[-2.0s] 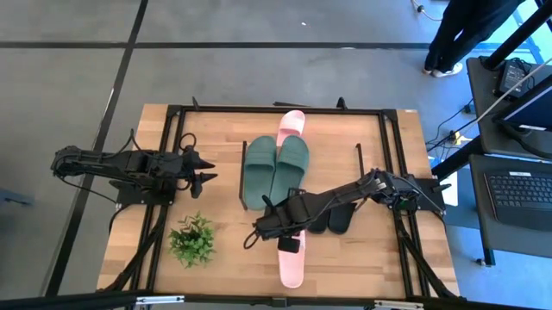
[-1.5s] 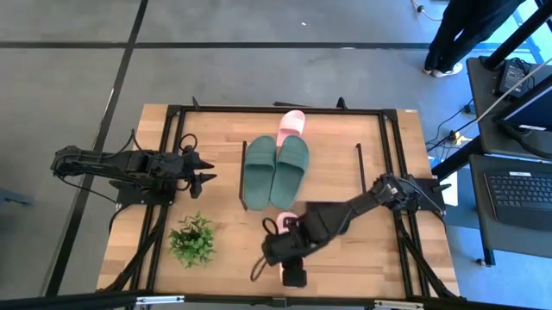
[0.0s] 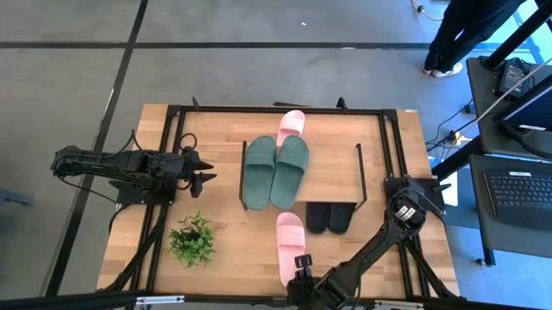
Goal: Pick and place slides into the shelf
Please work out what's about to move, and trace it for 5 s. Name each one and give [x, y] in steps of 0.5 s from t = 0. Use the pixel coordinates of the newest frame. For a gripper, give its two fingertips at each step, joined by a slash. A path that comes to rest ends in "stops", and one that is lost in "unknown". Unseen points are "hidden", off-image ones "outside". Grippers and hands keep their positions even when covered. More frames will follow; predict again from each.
pink slide: [291, 250] [291, 250] [291, 227] [290, 213] [288, 205] [292, 200] [295, 198] stops
robot's right gripper: [293, 289]/[292, 281] [293, 284]/[293, 283] [288, 254]/[288, 254] [287, 240]/[287, 240] [281, 232]/[281, 232] [295, 227]/[295, 227] [302, 230]/[302, 228] [299, 234]/[300, 227] [288, 242]/[289, 233] [278, 225]/[280, 215] [293, 141]/[297, 134]

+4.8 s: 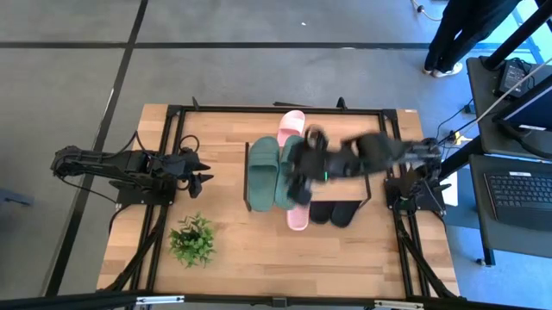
pink slide: [289, 139] [289, 139] [289, 139] [289, 139] [289, 139] [289, 139] [289, 139] [288, 139] [288, 139] [285, 137] [279, 118]
robot's left gripper: [210, 169]/[213, 176] [210, 166]/[213, 173] [208, 157]/[213, 163] [205, 151]/[211, 156] [205, 150]/[211, 155] [205, 150]/[211, 155] [205, 150]/[211, 155] [205, 150]/[211, 155] [204, 151]/[210, 155] [202, 149]/[209, 154] [198, 146]/[205, 150]
robot's right gripper: [283, 174]/[286, 165] [301, 114]/[304, 106] [312, 87]/[315, 82] [298, 101]/[300, 97] [294, 108]/[295, 103] [294, 111]/[296, 107] [295, 115]/[297, 111] [294, 117]/[296, 113] [295, 115]/[295, 114] [294, 112]/[294, 112] [292, 88]/[292, 87]

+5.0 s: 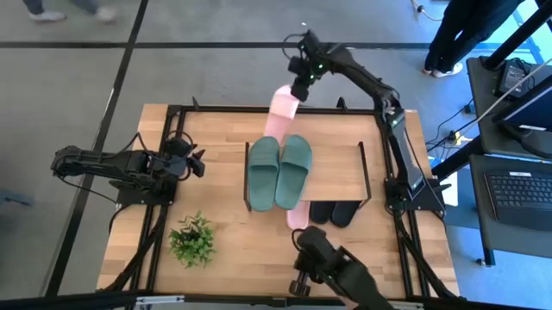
pink slide: [279, 118] [269, 159] [258, 200] [265, 257] stops
robot's left gripper: [198, 146]/[205, 150] [195, 146]/[202, 151] [203, 157]/[208, 163] [207, 164]/[211, 170] [207, 165]/[211, 172] [207, 165]/[211, 172] [207, 165]/[211, 172] [222, 182]/[220, 191] [223, 213]/[217, 224] [237, 281]/[229, 294] [253, 300]/outside
robot's right gripper: [292, 88]/[292, 87] [296, 51]/[296, 50] [280, 131]/[280, 130] [272, 219]/[272, 218] [270, 223]/[270, 222] [270, 225]/[270, 224] [270, 228]/[272, 222] [271, 235]/[272, 228] [299, 266]/[298, 257] [323, 303]/[320, 294] [326, 304]/[322, 295]

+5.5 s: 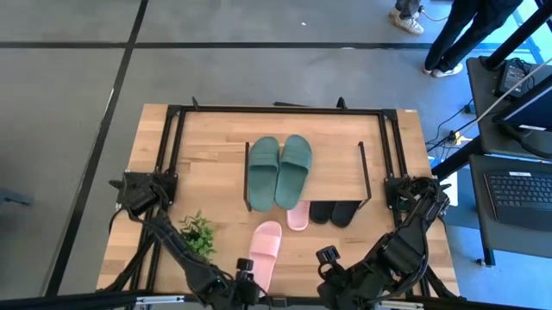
pink slide: [263, 259] [263, 259] [262, 259] [262, 259] [262, 259] [263, 257] [265, 246] [265, 237] [266, 228] [269, 214] [271, 205]
robot's left gripper: [258, 286]/[256, 298] [256, 289]/[253, 301] [257, 287]/[255, 298] [259, 289]/[257, 301] [258, 294]/[257, 297] [257, 289]/[257, 289] [262, 280]/[262, 280] [260, 271]/[260, 271] [258, 262]/[258, 263] [264, 249]/[264, 249] [264, 247]/[264, 247]
robot's right gripper: [326, 304]/[322, 295] [326, 303]/[322, 294] [325, 303]/[321, 294] [325, 302]/[321, 294] [324, 300]/[320, 292] [319, 295]/[316, 287] [321, 297]/[317, 289] [322, 298]/[318, 289] [319, 291]/[316, 282] [322, 278]/[320, 269] [323, 266]/[321, 258]

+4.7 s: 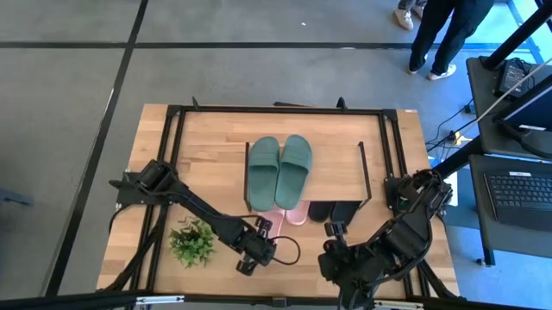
pink slide: [271, 208] [271, 203] [271, 199] [270, 195] stops
robot's left gripper: [264, 247]/[264, 247] [263, 248]/[263, 248] [271, 244]/[271, 244] [273, 230]/[273, 230] [269, 220]/[269, 220] [268, 221]/[268, 223] [271, 222]/[271, 229] [270, 223]/[270, 233] [266, 227]/[266, 238] [245, 202]/[246, 214] [235, 185]/[236, 195]
robot's right gripper: [323, 271]/[321, 263] [323, 265]/[321, 257] [323, 271]/[321, 262] [324, 272]/[322, 264] [323, 271]/[321, 262] [323, 271]/[320, 263] [322, 272]/[320, 263] [323, 276]/[321, 268] [324, 278]/[322, 269] [331, 246]/[332, 238] [314, 174]/[317, 168]

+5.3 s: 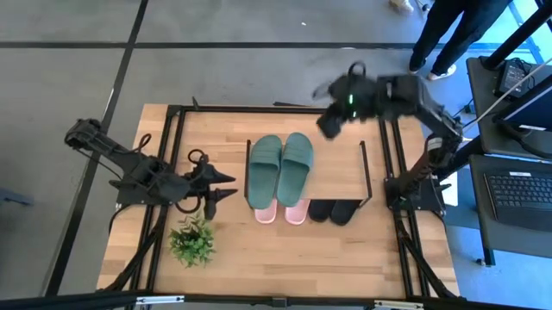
robot's left gripper: [236, 180]/[238, 189] [237, 175]/[240, 185] [238, 164]/[242, 172] stops
robot's right gripper: [323, 115]/[328, 111] [354, 102]/[359, 99] [370, 128]/[375, 126] [378, 139]/[384, 141] [377, 143]/[380, 148] [374, 162]/[376, 167] [369, 169]/[372, 173] [366, 170]/[369, 175] [362, 171]/[365, 175] [365, 174]/[368, 178] [379, 177]/[380, 181]

